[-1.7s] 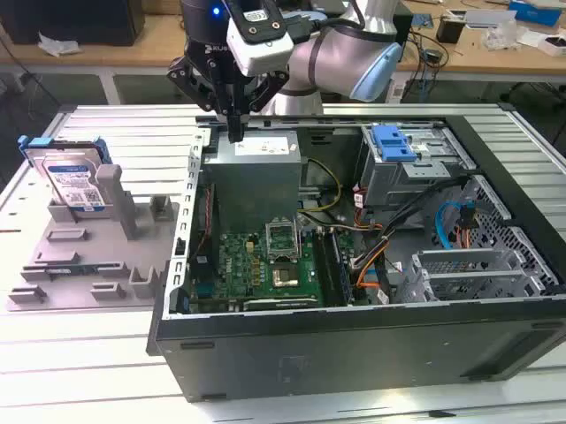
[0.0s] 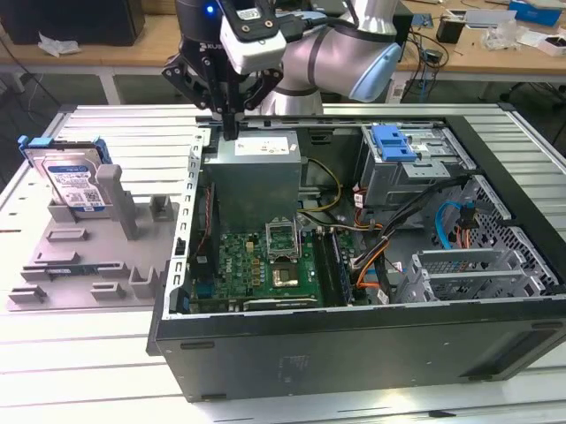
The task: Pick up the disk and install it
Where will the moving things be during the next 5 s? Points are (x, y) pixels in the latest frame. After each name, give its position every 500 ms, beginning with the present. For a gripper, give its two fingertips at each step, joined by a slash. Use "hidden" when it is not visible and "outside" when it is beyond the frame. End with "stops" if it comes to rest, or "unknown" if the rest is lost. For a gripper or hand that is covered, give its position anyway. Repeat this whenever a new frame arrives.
gripper: (231, 138)/(231, 138) (222, 134)/(221, 134) (210, 132)/(210, 132) (197, 130)/(197, 130) (185, 128)/(184, 128) (173, 126)/(172, 126) (162, 124)/(162, 124) (142, 123)/(141, 123) (125, 121)/(124, 121) (112, 120)/(111, 120) (97, 117)/(96, 117)

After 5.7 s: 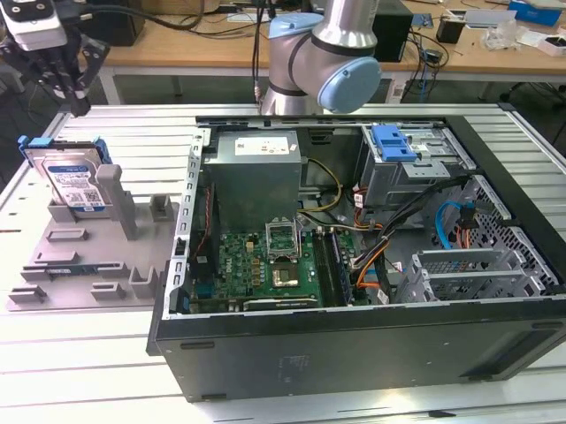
gripper: (79, 115)/(79, 115) (64, 113)/(63, 113) (52, 112)/(52, 112) (52, 112)/(52, 112) (52, 112)/(52, 112) (52, 112)/(52, 112) (50, 112)/(50, 112) stops

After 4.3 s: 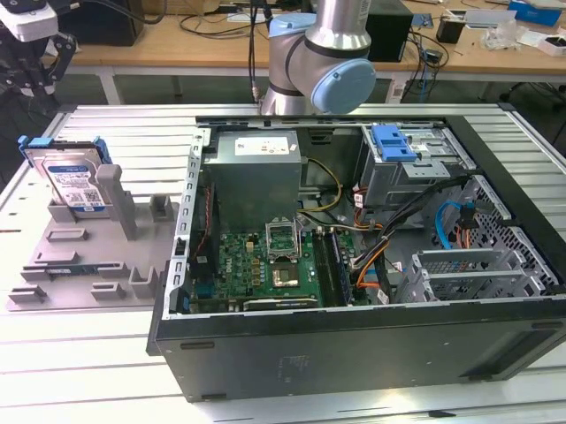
gripper: (48, 112)/(47, 113) (47, 113)/(47, 113) (46, 113)/(45, 114) (55, 111)/(36, 117) (56, 110)/(33, 119) (58, 108)/(30, 120) (56, 108)/(31, 121) (55, 109)/(33, 123) (54, 109)/(34, 124) (55, 110)/(38, 125) (55, 111)/(39, 126)

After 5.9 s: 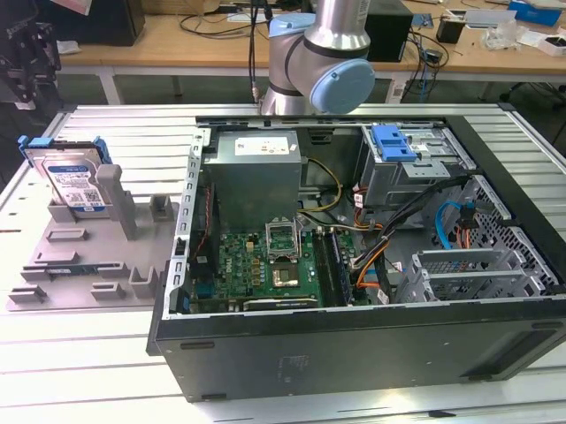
gripper: (53, 112)/(40, 127) (45, 112)/(31, 127) (41, 114)/(27, 129) (40, 117)/(26, 132) (43, 123)/(29, 139) (44, 126)/(31, 142) (44, 128)/(30, 144) (45, 131)/(31, 147) (46, 134)/(33, 150) (48, 138)/(35, 154) (49, 140)/(36, 156)

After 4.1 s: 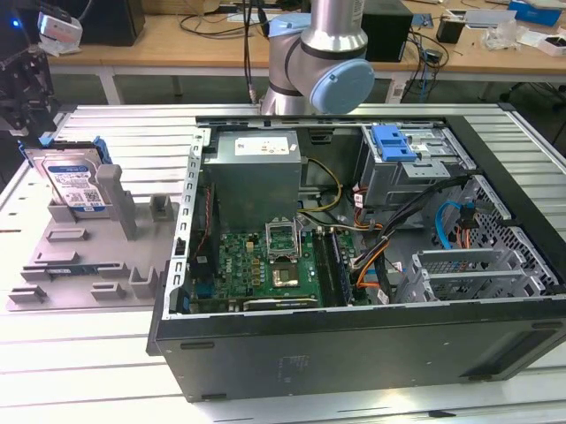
gripper: (47, 135)/(33, 151) (48, 138)/(35, 154) (49, 140)/(36, 156) (50, 142)/(38, 158) (50, 143)/(39, 159) (50, 143)/(39, 160) (51, 145)/(40, 161) (51, 147)/(40, 163) (52, 149)/(41, 165) stops

